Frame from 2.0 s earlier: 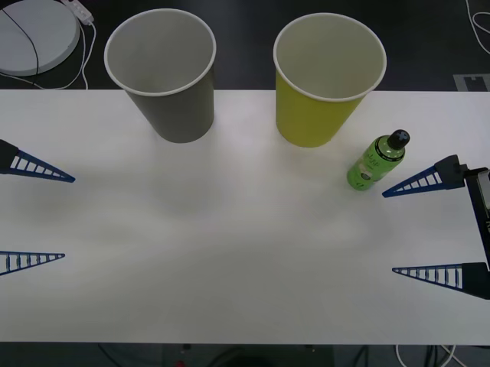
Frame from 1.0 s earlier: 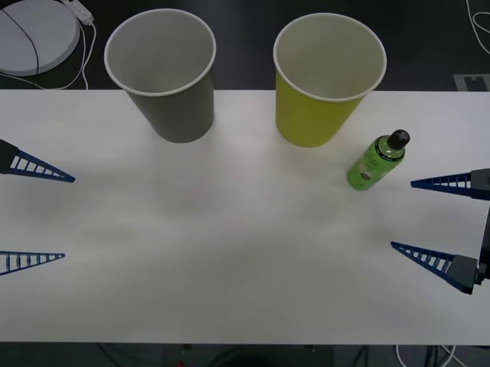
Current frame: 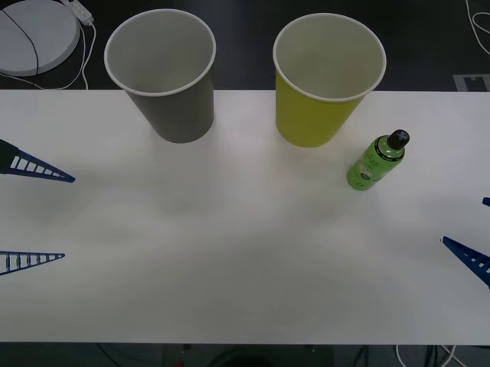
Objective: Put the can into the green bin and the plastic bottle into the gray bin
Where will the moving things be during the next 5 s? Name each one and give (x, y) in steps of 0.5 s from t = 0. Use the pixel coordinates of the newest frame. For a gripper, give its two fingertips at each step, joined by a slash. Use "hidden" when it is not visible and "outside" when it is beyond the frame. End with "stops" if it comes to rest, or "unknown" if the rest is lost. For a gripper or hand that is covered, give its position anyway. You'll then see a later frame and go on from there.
robot's right gripper: (448, 241)/(485, 203) (462, 243)/outside (445, 235)/outside (414, 217)/(462, 196) (397, 204)/(443, 188) (380, 197)/(424, 179) (368, 184)/(411, 166) (365, 171)/(408, 155) (356, 164)/(398, 148) (350, 158)/(392, 142) (353, 156)/(389, 143)

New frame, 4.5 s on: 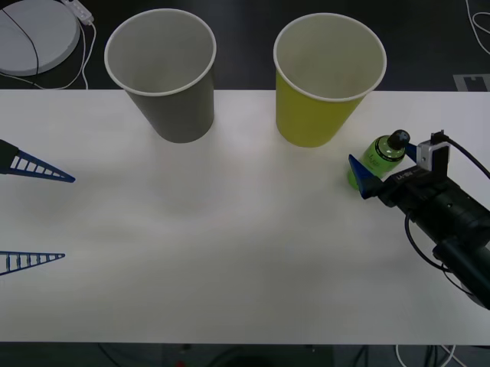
green plastic bottle with black cap: (377, 161) (378, 162) (378, 163) (380, 163) (383, 163) (393, 169) (402, 180) (402, 186) (405, 183) (408, 177) (406, 165)
robot's right gripper: (350, 159)/(392, 143) (352, 157)/(390, 142) (367, 153)/(377, 149) (366, 151)/(376, 147) (369, 152)/(380, 147) (380, 158)/(392, 153) (385, 169)/(396, 163) (387, 175)/(397, 169) (389, 170)/(398, 164) (386, 165)/(396, 159) (388, 157)/(397, 149)

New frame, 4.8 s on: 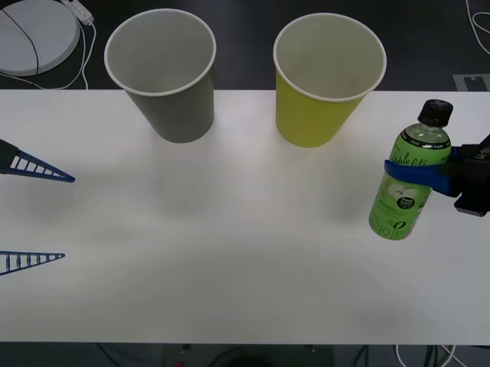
green plastic bottle with black cap: (411, 173) (398, 154) (384, 136) (366, 123) (337, 122) (294, 94) (264, 62) (240, 48) (218, 40) (196, 33) (200, 31)
robot's right gripper: (388, 161)/(397, 154) (384, 146)/(393, 137) (357, 127)/(365, 115) (339, 122)/(347, 109) (310, 121)/(319, 108) (268, 97)/(278, 84) (235, 62)/(246, 51) (217, 28)/(230, 17) (182, 11)/(195, 1) (161, 13)/(174, 3) (169, 16)/(182, 7)

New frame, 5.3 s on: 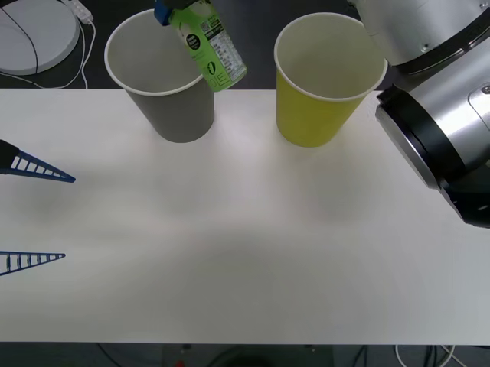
green plastic bottle with black cap: (202, 32) (181, 25) (163, 14) (158, 12) (158, 14) (159, 50) (158, 71) stops
robot's right gripper: (172, 18)/(185, 9) (155, 13)/(169, 5) outside outside outside outside outside outside (122, 9)/outside (150, 32)/outside (184, 65)/(223, 17)

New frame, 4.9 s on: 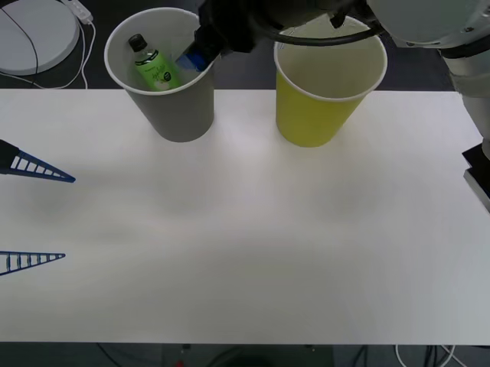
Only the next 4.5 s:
robot's right gripper: (179, 60)/(219, 13) (227, 97)/(257, 44) (274, 135)/(293, 78) (315, 173)/(328, 110) (348, 209)/(352, 142) (359, 222)/(360, 152) (376, 235)/(376, 164) (396, 246)/(397, 177) (406, 251)/(405, 184) (406, 255)/(402, 185)

